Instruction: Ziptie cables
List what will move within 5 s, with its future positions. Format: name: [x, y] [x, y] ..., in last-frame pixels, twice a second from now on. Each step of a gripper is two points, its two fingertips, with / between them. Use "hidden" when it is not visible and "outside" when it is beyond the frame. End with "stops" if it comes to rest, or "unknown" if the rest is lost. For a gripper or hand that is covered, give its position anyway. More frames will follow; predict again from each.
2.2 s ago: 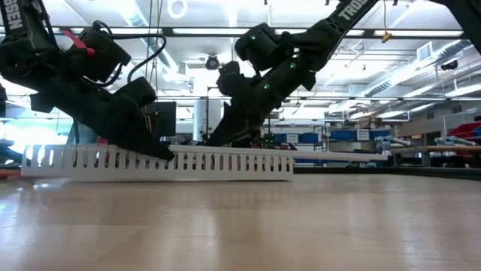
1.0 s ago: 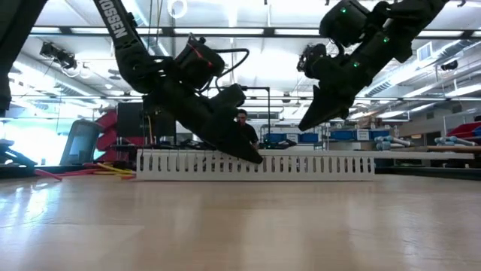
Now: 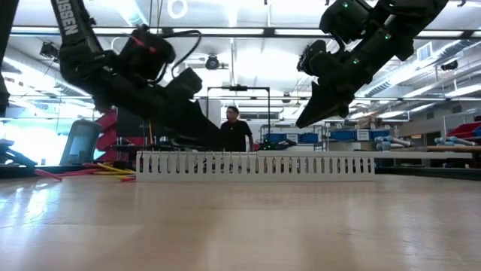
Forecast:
white duct cover strip: [365, 154] [365, 154] [365, 154] [365, 154] [365, 154] [366, 154] [367, 154] [368, 154] [368, 154] [358, 154] [351, 154]
robot's left gripper: [226, 147]/[230, 142] [232, 164]/[236, 165] [237, 163]/[241, 164] [237, 164]/[241, 164] [237, 164]/[241, 164] [237, 164]/[240, 164] [238, 165]/[241, 163] [246, 157]/[251, 155] [245, 168]/[249, 168] stops
robot's right gripper: [298, 124]/[298, 124] [294, 121]/[294, 121] [292, 136]/[292, 136] [268, 157]/[268, 157] [259, 117]/[259, 117] [242, 159]/[242, 159] [247, 107]/[247, 107] [272, 110]/[272, 110] [283, 117]/[283, 117] [302, 157]/[302, 157] [265, 155]/[265, 155]

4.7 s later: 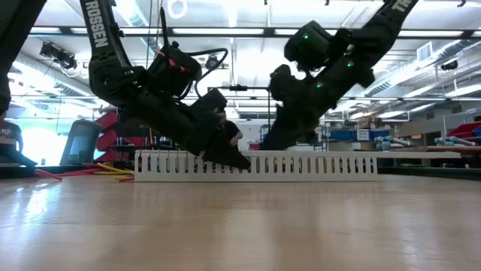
white duct cover strip: [351, 154] [351, 154] [350, 154] [350, 154] [349, 154] [349, 154] [348, 154] [348, 154] [351, 154] [356, 154] [361, 154]
robot's left gripper: [245, 167]/[249, 167] [245, 169]/[249, 168] [224, 165]/[227, 161] [222, 162]/[224, 161] [222, 161]/[225, 160] [222, 161]/[224, 161] [222, 161]/[224, 161] [222, 162]/[224, 161] [222, 161]/[224, 161] [223, 161]/[226, 159] [226, 160]/[228, 158]
robot's right gripper: [271, 161]/[271, 161] [266, 156]/[266, 156] [266, 157]/[266, 157] [265, 155]/[265, 155] [265, 155]/[265, 155] [262, 150]/[262, 150] [309, 141]/[309, 141] [263, 149]/[263, 149] [299, 152]/[299, 152] [248, 139]/[248, 139] [249, 137]/[249, 137]

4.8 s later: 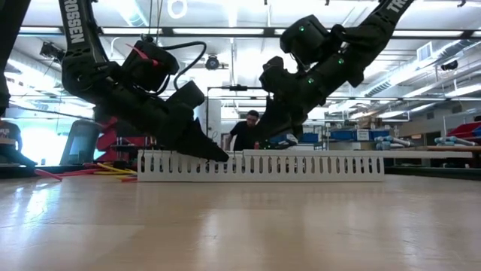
white duct cover strip: [358, 154] [364, 154] [368, 154] [367, 154] [364, 154] [358, 154] [354, 154] [354, 154] [353, 154] [353, 154] [349, 154]
red and yellow cables: [129, 178] [135, 178] [139, 178] [139, 178] [138, 178] [139, 178] [139, 178] [139, 178] [139, 179] [134, 179] [134, 179]
robot's left gripper: [226, 160]/[228, 158] [232, 164]/[235, 164] [243, 166]/[247, 167] [243, 167]/[246, 168] [243, 166]/[246, 166] [244, 165]/[247, 166] [243, 166]/[247, 166] [243, 165]/[248, 165] [228, 168]/[231, 167] stops
robot's right gripper: [250, 139]/[250, 139] [249, 137]/[249, 137] [253, 140]/[253, 140] [298, 134]/[298, 134] [261, 156]/[261, 156] [298, 137]/[298, 137] [254, 150]/[254, 150] [263, 114]/[263, 114] [284, 116]/[284, 116] [286, 157]/[286, 157] [246, 135]/[246, 135]

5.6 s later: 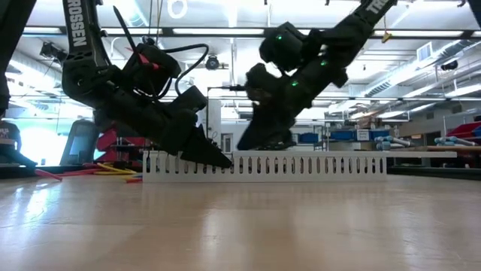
white slotted cable duct: [265, 166] [270, 167] [270, 167] [270, 167] [271, 167] [272, 167] [272, 167] [272, 167] [287, 167] [293, 167] [294, 167]
white duct cover strip: [345, 154] [351, 154] [351, 154] [350, 154] [351, 154] [352, 154] [351, 153] [352, 154] [370, 154] [377, 154] [378, 154]
red and yellow cables: [134, 179] [137, 179] [137, 179] [138, 180] [138, 180] [139, 179] [140, 179] [140, 179] [153, 179] [157, 178] [158, 178]
robot's left gripper: [227, 167]/[230, 166] [234, 162]/[236, 162] [229, 151]/[231, 148] [208, 159]/[206, 156] [207, 169]/[205, 167] [207, 168]/[206, 166] [208, 166]/[208, 165] [211, 163]/[210, 162] [231, 170]/[233, 171] [235, 162]/[238, 167] [237, 161]/[238, 167]
robot's right gripper: [249, 163]/[249, 163] [255, 118]/[255, 118] [269, 114]/[269, 114] [272, 118]/[272, 118] [281, 125]/[281, 125] [270, 153]/[270, 153] [224, 115]/[224, 115] [251, 103]/[251, 103] [256, 107]/[256, 107] [263, 114]/[263, 114] [276, 125]/[276, 125]

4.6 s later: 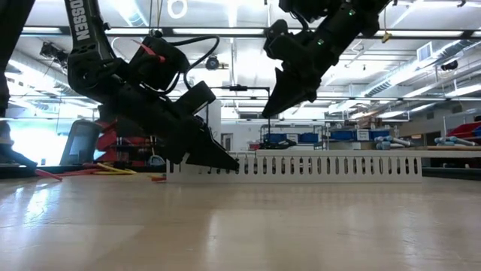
robot's left gripper: [236, 162]/[238, 167] [237, 161]/[238, 167] [237, 162]/[238, 166] [237, 162]/[239, 165] [240, 160]/[242, 163] [248, 161]/[252, 165] stops
robot's right gripper: [264, 115]/[264, 115] [285, 130]/[285, 130] [309, 158]/[309, 158] [254, 128]/[254, 128] [267, 125]/[267, 125] [270, 129]/[270, 129] [272, 130]/[272, 130] [317, 130]/[317, 130] [278, 155]/[278, 155] [336, 154]/[336, 154] [265, 142]/[265, 142]

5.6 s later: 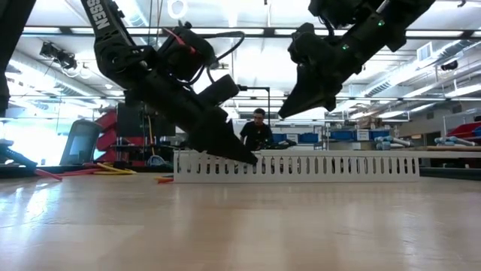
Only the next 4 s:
white slotted cable duct: [296, 167] [304, 167] [309, 167] stops
white duct cover strip: [380, 154] [388, 153] stops
robot's left gripper: [252, 158]/[256, 163] [259, 167]/[263, 173] [260, 167]/[263, 172] [259, 167]/[263, 172] [258, 169]/[261, 174] [258, 168]/[262, 173] [258, 168]/[262, 174] [262, 162]/[268, 166] [264, 161]/[268, 164]
robot's right gripper: [280, 114]/[280, 114] [285, 114]/[285, 114] [325, 127]/[325, 127] [281, 158]/[281, 158] [331, 130]/[331, 130] [269, 159]/[269, 159] [288, 108]/[288, 108] [301, 104]/[301, 104] [304, 106]/[304, 106]

